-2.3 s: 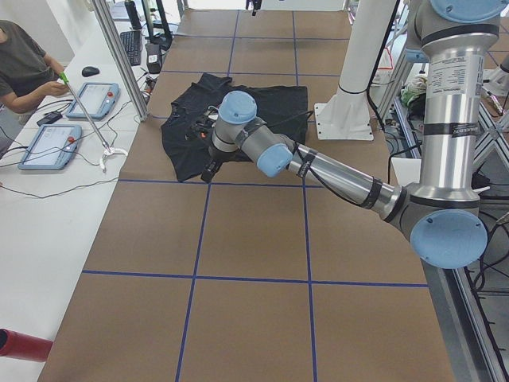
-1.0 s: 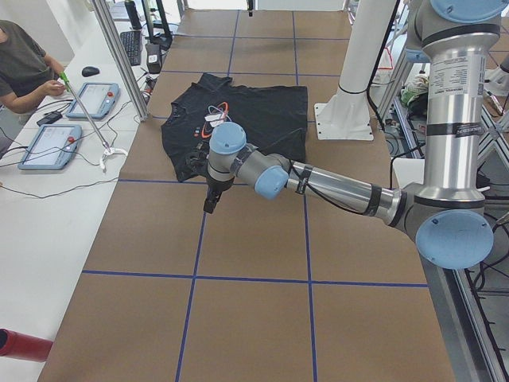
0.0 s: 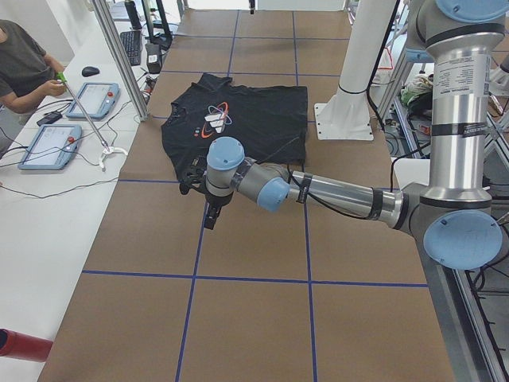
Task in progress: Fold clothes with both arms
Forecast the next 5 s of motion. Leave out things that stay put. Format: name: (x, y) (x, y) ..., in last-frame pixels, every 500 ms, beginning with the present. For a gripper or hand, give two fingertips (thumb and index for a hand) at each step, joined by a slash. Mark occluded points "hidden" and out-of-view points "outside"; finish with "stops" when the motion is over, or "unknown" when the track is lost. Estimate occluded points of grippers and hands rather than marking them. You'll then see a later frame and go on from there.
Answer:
robot's left gripper: (211, 225)/(220, 201) (212, 224)/(221, 200) (213, 218)/(223, 195) (213, 214)/(223, 190) stops
robot's right gripper: (253, 15)/(252, 9) (253, 16)/(252, 11) (238, 31)/(239, 26) (215, 52)/(220, 48) (203, 68)/(210, 63) (200, 74)/(206, 69) (200, 76)/(207, 72) (201, 77)/(207, 73) (203, 75)/(204, 75) (206, 71)/(206, 71) (217, 64)/(217, 64)

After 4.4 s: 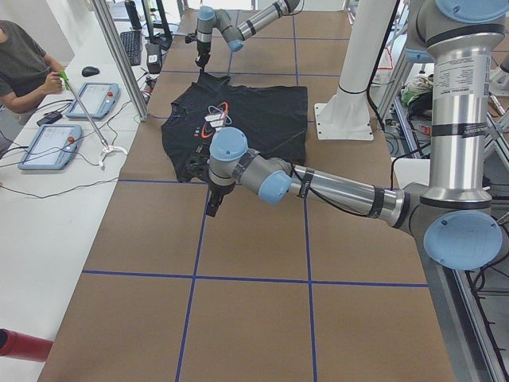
robot's left gripper: (213, 211)/(223, 188) (213, 211)/(223, 188) (213, 210)/(223, 187) (212, 210)/(223, 187) (212, 210)/(223, 187) (213, 210)/(223, 187) (212, 210)/(222, 186) (204, 204)/(216, 182) (187, 189)/(199, 169) (166, 180)/(175, 161) (171, 178)/(178, 160)
robot's right gripper: (204, 72)/(204, 72) (216, 65)/(216, 65) (218, 61)/(218, 61) (214, 62)/(214, 62) (209, 72)/(209, 72) (206, 87)/(206, 87) (206, 94)/(206, 94) (203, 96)/(209, 93) (211, 88)/(220, 83) (226, 75)/(235, 71) (230, 70)/(239, 67)

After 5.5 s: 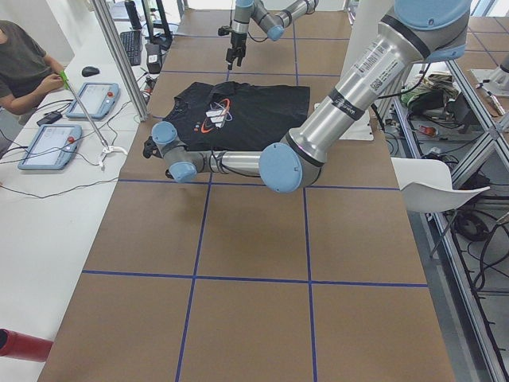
human hand on the left: (59, 76)/(64, 80) (59, 76)/(64, 80) (58, 75)/(64, 80) (58, 75)/(63, 80) (58, 76)/(63, 81) (58, 75)/(63, 79) (55, 72)/(59, 77) (52, 70)/(56, 75) (49, 68)/(52, 73) outside outside
robot's left gripper: (176, 175)/(181, 160) (176, 173)/(181, 160) (176, 174)/(180, 163) (176, 175)/(179, 165) (176, 174)/(179, 166) (176, 165)/(176, 165) (184, 161)/(184, 161) (188, 140)/(188, 140) (195, 120)/(195, 120) (192, 120)/(192, 119) (192, 120)/(191, 111)

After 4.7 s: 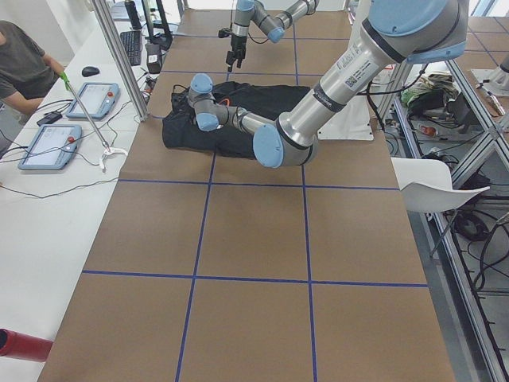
robot's left gripper: (191, 120)/(191, 119) (194, 119)/(194, 105) (210, 123)/(210, 104) (226, 122)/(225, 101) (228, 123)/(228, 103) (229, 125)/(228, 105) stops
robot's right gripper: (230, 72)/(239, 68) (231, 71)/(239, 68) (242, 68)/(252, 65) (265, 72)/(276, 69) (286, 81)/(296, 77) (298, 86)/(307, 81) (300, 89)/(309, 86) (301, 90)/(310, 87) (302, 89)/(311, 86) (302, 89)/(309, 87) (305, 88)/(306, 88)

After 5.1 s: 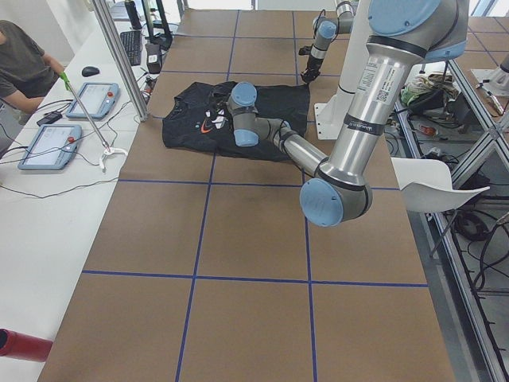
robot's left gripper: (230, 128)/(229, 108) (238, 133)/(234, 113) (269, 140)/(263, 122) (289, 155)/(283, 138) (298, 157)/(293, 142) (300, 160)/(295, 145) (301, 160)/(297, 149) (299, 155)/(298, 154) (303, 148)/(303, 148) (311, 131)/(311, 131) (308, 113)/(308, 112)
robot's right gripper: (305, 88)/(306, 88) (306, 85)/(307, 84) (308, 82)/(308, 82) (307, 81)/(308, 81) (306, 81)/(306, 81) (306, 81)/(306, 81) (306, 81)/(306, 80) (306, 81)/(306, 81) (307, 79)/(307, 79) (310, 72)/(310, 72) (302, 62)/(302, 62)

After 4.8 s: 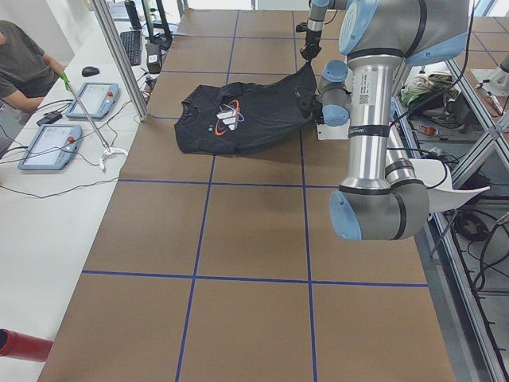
black printed T-shirt: (243, 115) (237, 114) (232, 115) (227, 115) (222, 116) (220, 116) stops
robot's left gripper: (313, 120)/(313, 120) (291, 105)/(291, 105) (255, 108)/(255, 107) (232, 121)/(232, 121) (219, 133)/(219, 132) (201, 136)/(201, 135) (190, 140)/(190, 139) (180, 151)/(178, 142) stops
robot's right gripper: (307, 67)/(308, 66) (290, 57)/(291, 57) (263, 58)/(264, 58) (245, 54)/(245, 54) (233, 56)/(233, 56) (220, 63)/(221, 63) (211, 70)/(212, 70) (205, 73)/(208, 72) (198, 73)/(211, 70) (223, 73)/(235, 71) (244, 79)/(255, 77)

